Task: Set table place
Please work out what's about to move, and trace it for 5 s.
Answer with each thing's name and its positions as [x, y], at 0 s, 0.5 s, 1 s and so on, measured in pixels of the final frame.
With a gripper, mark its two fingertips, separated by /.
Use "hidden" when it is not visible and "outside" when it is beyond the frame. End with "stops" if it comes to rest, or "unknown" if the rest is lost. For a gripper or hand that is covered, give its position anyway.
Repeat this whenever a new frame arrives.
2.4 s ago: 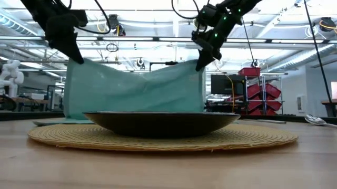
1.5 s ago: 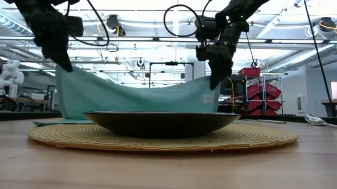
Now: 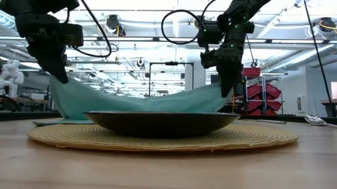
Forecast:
teal cloth napkin: [136, 107] [137, 112] [138, 118] [138, 118] [138, 118] [138, 118] [138, 118] [138, 118] [138, 118] [138, 118] hidden
robot's left gripper: [66, 83]/[66, 83] [64, 92]/[61, 86] [84, 85]/[84, 80] [97, 77]/[101, 73] [98, 77]/[102, 71] [98, 94]/[102, 93] [123, 81]/[129, 77] [137, 76]/[142, 70] [165, 81]/[168, 76] [181, 90]/[184, 87] [193, 95]/[196, 90]
robot's right gripper: [225, 98]/[225, 98] [230, 97]/[233, 100] [243, 99]/[244, 100] [237, 97]/[237, 94] [206, 84]/[210, 83] [148, 62]/[150, 69] [190, 99]/[194, 98] [209, 102]/[214, 99] [235, 108]/[239, 105] [240, 103]/[245, 105] [227, 95]/[231, 98]

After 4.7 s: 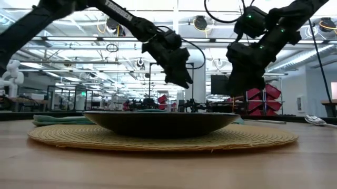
robot's left gripper: [189, 87]/[192, 82] [196, 98]/[200, 93] [188, 108]/[194, 104] [186, 114]/[191, 111] [181, 115]/[186, 112] [180, 116]/[185, 112] [178, 116]/[181, 114] [177, 116]/[177, 116] [182, 106]/[182, 106] [191, 102]/[191, 102] [188, 107]/[189, 106]
robot's right gripper: [226, 92]/[230, 97] [226, 94]/[231, 98] [226, 93]/[229, 97] [223, 90]/[226, 94] [227, 95]/[233, 100] [231, 119]/[239, 122] [227, 122]/[232, 125] [229, 124]/[229, 124] [224, 119]/[224, 119] [227, 121]/[227, 121] [220, 116]/[220, 116]

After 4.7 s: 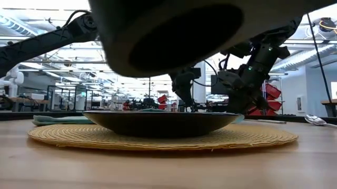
teal cloth napkin: [138, 118] [138, 116] [141, 111] [147, 109] [148, 112] [148, 114] [151, 115] stops
robot's left gripper: [190, 104]/[191, 104] [183, 109]/[184, 109] [169, 88]/[170, 87] [173, 57]/[174, 52] [178, 91]/[179, 86] [189, 91]/[190, 86] [185, 92]/[185, 87] [184, 92]/[184, 88] [186, 96]/[186, 92] [184, 99]/[185, 96] [183, 99]/[184, 96]
robot's right gripper: [227, 121]/[227, 121] [212, 106]/[212, 106] [210, 79]/[210, 79] [220, 73]/[220, 73] [242, 99]/[242, 99] [243, 110]/[244, 110] [244, 113]/[251, 114] [246, 113]/[255, 115] [241, 110]/[249, 114] [234, 98]/[241, 102] [238, 93]/[243, 95]

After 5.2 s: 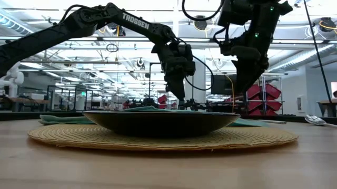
robot's left gripper: [182, 99]/[183, 96] [185, 99]/[186, 97] [177, 102]/[177, 100] [197, 96]/[197, 95] [180, 109]/[181, 108] [174, 109]/[175, 109] [161, 110]/[162, 110] [153, 113]/[154, 111] [158, 114]/[160, 110] [148, 115]/[152, 113] [139, 113]/[146, 114]
robot's right gripper: [239, 93]/[244, 93] [243, 92]/[247, 91] [263, 79]/[269, 78] [271, 113]/[278, 113] [267, 110]/[273, 113] [262, 107]/[267, 111] [258, 105]/[263, 109] [259, 105]/[263, 109] [258, 105]/[263, 109] [253, 101]/[259, 107] [245, 97]/[250, 102]

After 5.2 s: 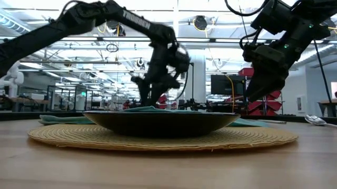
teal cloth napkin: [153, 117] [153, 117] [153, 117] [154, 117] [156, 117] [159, 117] [167, 116] [173, 112] [176, 110] stops
robot's left gripper: [143, 105]/[151, 106] [155, 111]/[165, 112] [150, 116]/[160, 117] [151, 125]/[161, 126] [156, 125]/[160, 126] [161, 121]/[161, 121] [170, 109]/[170, 109] [173, 91]/[173, 91] [172, 88]/[172, 88] [175, 87]/[175, 87] [175, 86]/[175, 86]
robot's right gripper: [247, 97]/[250, 102] [248, 98]/[251, 103] [248, 98]/[251, 103] [249, 99]/[251, 103] [247, 97]/[250, 102] [223, 76]/[223, 89] [190, 93]/[196, 103] [166, 102]/[176, 111] [154, 89]/[168, 100] [153, 102]/[168, 113] [149, 97]/[161, 107]

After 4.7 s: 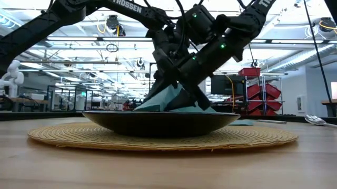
teal cloth napkin: [178, 109] [179, 109] [179, 105] [163, 66] [166, 62] [170, 66] [169, 70] [187, 86] [199, 98] [196, 103] [190, 105]
robot's left gripper: [175, 87]/[175, 87] [176, 86]/[176, 86] [179, 70]/[179, 70] [168, 27]/[168, 27] [150, 39]/[150, 39] [147, 40]/[147, 40] [142, 35]/[142, 35] [149, 69]/[149, 69] [151, 82]/[151, 82] [142, 84]/[142, 84] [142, 84]/[142, 84]
robot's right gripper: [148, 98]/[163, 109] [157, 105]/[162, 108] [157, 88]/[157, 88] [163, 23]/[163, 23] [176, 27]/[176, 27] [190, 39]/[190, 39] [189, 28]/[189, 28] [208, 61]/[208, 61] [206, 80]/[206, 80] [195, 90]/[195, 90] [189, 92]/[189, 92]

